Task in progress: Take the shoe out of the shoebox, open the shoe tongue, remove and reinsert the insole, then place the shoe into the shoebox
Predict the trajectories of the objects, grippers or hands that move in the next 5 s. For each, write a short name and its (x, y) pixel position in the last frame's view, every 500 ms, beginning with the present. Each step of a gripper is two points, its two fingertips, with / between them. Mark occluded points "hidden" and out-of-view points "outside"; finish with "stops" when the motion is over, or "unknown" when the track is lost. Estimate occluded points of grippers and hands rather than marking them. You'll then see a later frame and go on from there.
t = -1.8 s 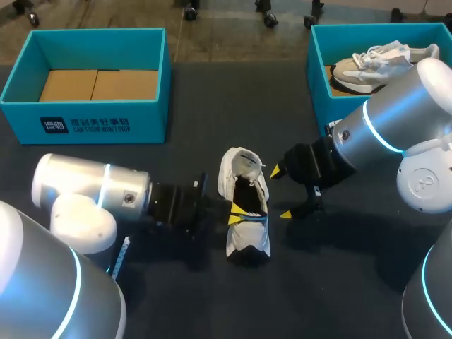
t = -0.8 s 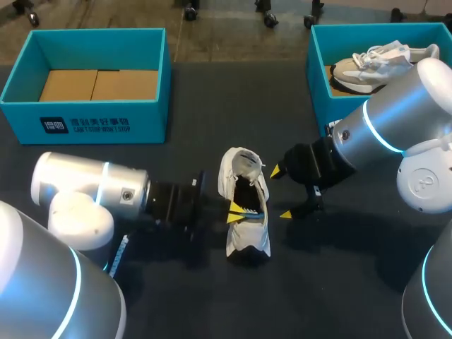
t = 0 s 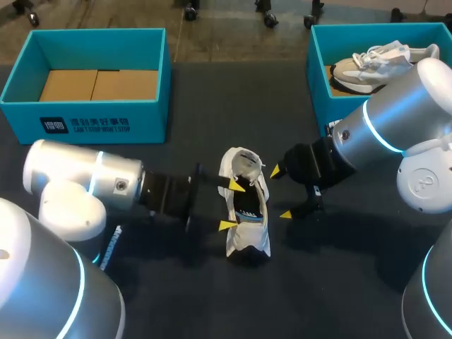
robot's left gripper: (243, 194)/(237, 221) (239, 181)/(228, 215) (239, 169)/(220, 203) (241, 167)/(214, 197) (244, 165)/(215, 194) (242, 163)/(210, 190) (241, 155)/(206, 174) (233, 162)/(224, 164) (240, 171)/(240, 171) (245, 183)/(244, 183) (247, 202)/(247, 202)
robot's right gripper: (284, 216)/(275, 180) (284, 216)/(275, 180) (291, 212)/(285, 177) (305, 204)/(297, 170) (326, 191)/(318, 157) (351, 175)/(342, 141) (362, 169)/(351, 135) (357, 172)/(347, 138) (354, 176)/(347, 141) stops

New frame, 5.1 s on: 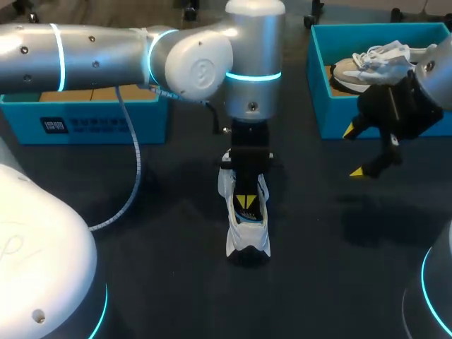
robot's left gripper: (245, 206)/(245, 206) (246, 221)/(245, 221) (250, 223)/(249, 223) (249, 236)/(248, 236) (248, 232)/(248, 232) (245, 205)/(245, 205) (253, 197)/(237, 199) (264, 194)/(226, 196) (262, 185)/(224, 187) (264, 172)/(227, 175) (256, 158)/(226, 160)

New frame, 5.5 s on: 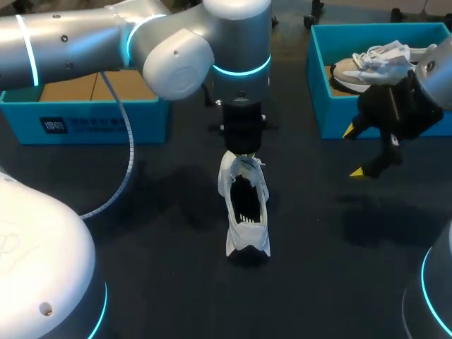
robot's left gripper: (247, 157)/(241, 157) (247, 166)/(236, 166) (250, 179)/(238, 179) (247, 192)/(236, 192) (253, 201)/(239, 203) (256, 196)/(236, 205) (259, 192)/(225, 211) (260, 183)/(233, 210) (251, 184)/(235, 216) (250, 195)/(241, 229) (250, 212)/(246, 247)

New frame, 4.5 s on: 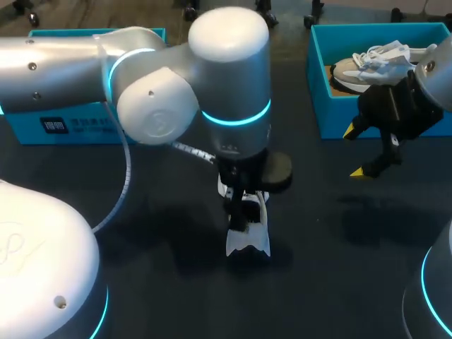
white sneaker with black markings: (245, 204) (245, 204) (245, 204) (245, 203) (243, 196) (240, 185) (234, 158) (225, 135) (195, 121) (157, 110) (123, 100)
robot's left gripper: (250, 195)/(241, 229) (250, 212)/(246, 247) (251, 224)/(249, 259) (248, 240)/(247, 259) (248, 247)/(248, 255) (248, 235)/(247, 242) (243, 209)/(243, 217) (232, 180)/(231, 186) (201, 161)/(200, 167) (162, 151)/(161, 157) (121, 140)/(121, 145)

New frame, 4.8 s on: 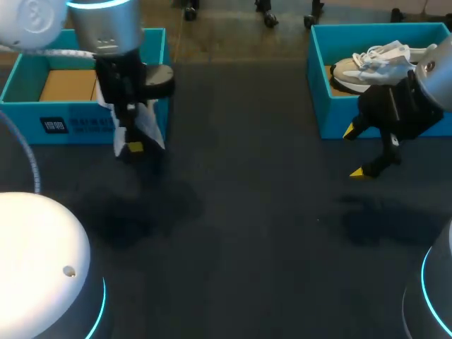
white sneaker with black markings: (131, 104) (111, 95) (90, 86) (72, 77) (56, 68) (34, 52) (24, 42) (25, 38) (30, 36) (38, 34) (46, 40)
robot's left gripper: (138, 144)/(138, 150) (97, 132)/(96, 137) (70, 119)/(68, 125) (72, 118)/(69, 124) (46, 105)/(43, 110) (14, 83)/(11, 88) (13, 74)/(10, 80) (13, 71)/(9, 76) (12, 68)/(8, 72) (8, 64)/(3, 68) (3, 68)/outside

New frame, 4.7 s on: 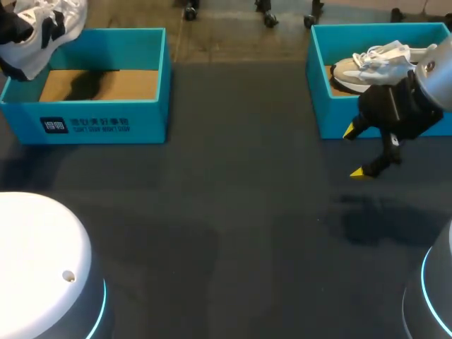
white sneaker with black markings: (41, 34) (49, 44) (57, 54) (64, 62) (65, 59) (71, 59) (80, 65) (89, 75) (94, 85) (97, 92) (99, 96)
robot's left gripper: (5, 64)/outside (3, 66)/outside (2, 58)/outside (3, 63)/outside (5, 64)/outside (11, 66)/(3, 65) (25, 66)/(18, 66) (39, 79)/(32, 78) (43, 92)/(36, 91) (48, 103)/(41, 102) (51, 107)/(44, 106)

